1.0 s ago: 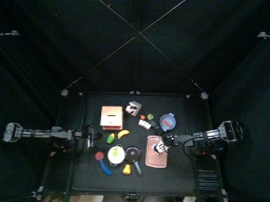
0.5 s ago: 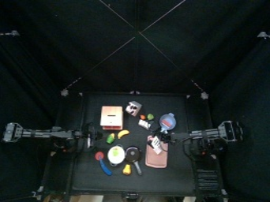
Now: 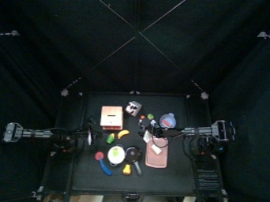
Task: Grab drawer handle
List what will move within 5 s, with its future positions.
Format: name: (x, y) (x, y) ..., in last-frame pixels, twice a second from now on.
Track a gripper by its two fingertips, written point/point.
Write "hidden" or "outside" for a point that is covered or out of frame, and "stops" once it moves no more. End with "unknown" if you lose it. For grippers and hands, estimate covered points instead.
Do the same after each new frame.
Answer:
robot's left gripper: (106, 134)/(106, 137) (106, 132)/(108, 135) (106, 131)/(109, 133) (107, 132)/(111, 134) (107, 131)/(111, 131) (108, 130)/(113, 131) (109, 130)/(114, 130) (109, 129)/(114, 129) stops
robot's right gripper: (136, 133)/(139, 127) (128, 121)/(129, 119) (119, 115)/(120, 114) (113, 109)/(114, 109) (113, 110)/(113, 109) (112, 111)/(112, 110) stops

